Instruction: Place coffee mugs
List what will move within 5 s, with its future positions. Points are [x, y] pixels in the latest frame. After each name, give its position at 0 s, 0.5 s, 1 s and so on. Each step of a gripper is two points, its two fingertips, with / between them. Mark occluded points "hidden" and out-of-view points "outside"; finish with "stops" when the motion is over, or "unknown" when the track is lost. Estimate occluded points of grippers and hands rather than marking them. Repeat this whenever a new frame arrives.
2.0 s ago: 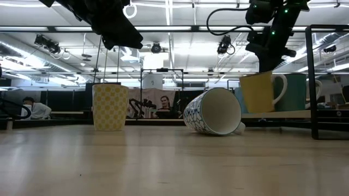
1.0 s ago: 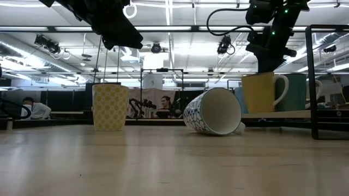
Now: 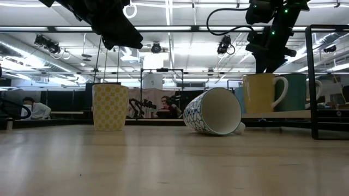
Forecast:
robot's right gripper: [257, 77]/[266, 76] [257, 77]/[266, 76] [257, 77]/[266, 76] [256, 76]/[265, 76] [225, 52]/[231, 57] [229, 40]/[230, 44] [229, 27]/[225, 37] [206, 19]/[201, 26] [204, 67]/[197, 63] [214, 93]/[206, 83] [220, 102]/[212, 90]

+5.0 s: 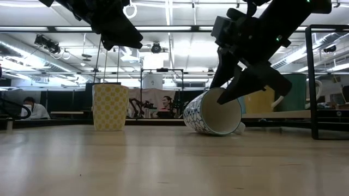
white mug with blue pattern: [213, 112] [213, 111] [208, 108] [205, 100] [203, 87] [201, 75] [233, 42] [268, 28] [291, 34] [316, 56] [327, 80]
robot's right gripper: [220, 102]/[212, 90] [217, 98]/[212, 90] [213, 96]/[211, 92] [205, 89]/[205, 87] [201, 84]/[201, 83] [203, 57]/[202, 57] [227, 33]/[226, 34] [262, 21]/[260, 21] [283, 24]/[282, 24] [306, 47]/[304, 47] [317, 66]/[315, 66]

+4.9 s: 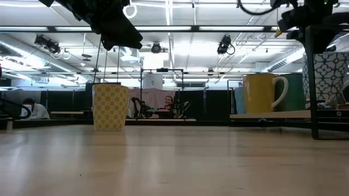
white mug with blue pattern: [327, 77] [327, 89] [322, 89] [317, 90] [315, 90] stops
robot's left gripper: [141, 47]/[142, 41] [141, 47]/[142, 41] [141, 47]/[142, 41] [141, 47]/[142, 41] [141, 47]/[142, 41] [141, 47]/[142, 41] [141, 47]/[142, 41] [141, 47]/[142, 41] [138, 47]/[141, 40] [99, 59]/[105, 56] [94, 70]/[101, 68]
robot's right gripper: [315, 63]/[313, 63] [316, 76]/[314, 76] [307, 77]/[306, 77] [307, 78]/[306, 78] [307, 77]/[304, 77] [307, 77]/[303, 76] [307, 78]/[303, 77] [290, 58]/[288, 58] [266, 39]/[266, 43] [247, 20]/[246, 26] [234, 21]/[232, 27]

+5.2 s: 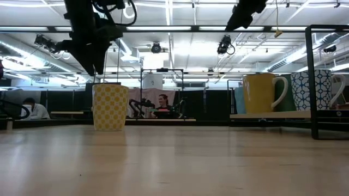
white mug with yellow dots: [110, 107] [110, 107] [116, 106] [122, 105] [122, 105] [129, 105] [131, 105] [136, 103] [142, 101] [145, 103] [148, 105]
robot's left gripper: [93, 76]/[101, 75] [94, 91]/[101, 91] [103, 95]/[105, 95] [126, 91]/[125, 91] [127, 90]/[126, 90] [138, 86]/[137, 86] [138, 86]/[137, 86] [138, 86]/[137, 86] [146, 83]/[146, 83] [154, 93]/[153, 93] [162, 88]/[159, 89]
robot's right gripper: [229, 25]/[227, 31] [225, 34]/[222, 39] [224, 35]/[221, 40] [222, 34]/[220, 39] stops

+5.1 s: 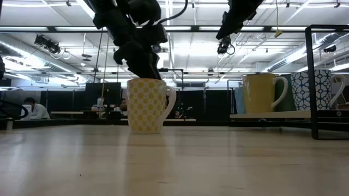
white mug with yellow dots: [149, 106] [149, 106] [149, 106] [149, 106] [149, 106] [149, 106] [149, 106] [149, 106] [151, 105] [163, 97] [189, 79]
robot's left gripper: [162, 87]/[159, 88] [154, 64]/[150, 63] [126, 36]/[122, 33] [113, 28]/[108, 24] stops
robot's right gripper: [220, 33]/[218, 38] [211, 25]/[210, 31] [192, 3]/[192, 11] [155, 29]/[158, 35] [150, 66]/[153, 69] [150, 77]/[154, 79] [152, 79]/[156, 81] [156, 82]/[159, 84] [155, 95]/[158, 96] [156, 95]/[157, 95] [167, 85]/[167, 85]

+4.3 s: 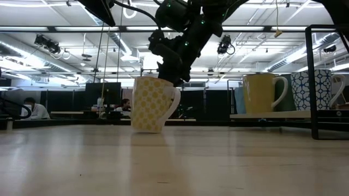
white mug with yellow dots: [153, 105] [178, 87] [204, 69] [235, 48] [262, 55] [273, 77] [274, 85] [274, 89] stops
robot's right gripper: [155, 95]/[158, 96] [159, 91]/[159, 92] [188, 72]/[188, 72] [226, 40]/[225, 41] [254, 53]/[253, 54] [264, 77]/[262, 78] [264, 81]/[263, 81] [264, 81]/[263, 81] [264, 81]/[262, 82] [264, 81]/[262, 82] [253, 69]/[251, 70]

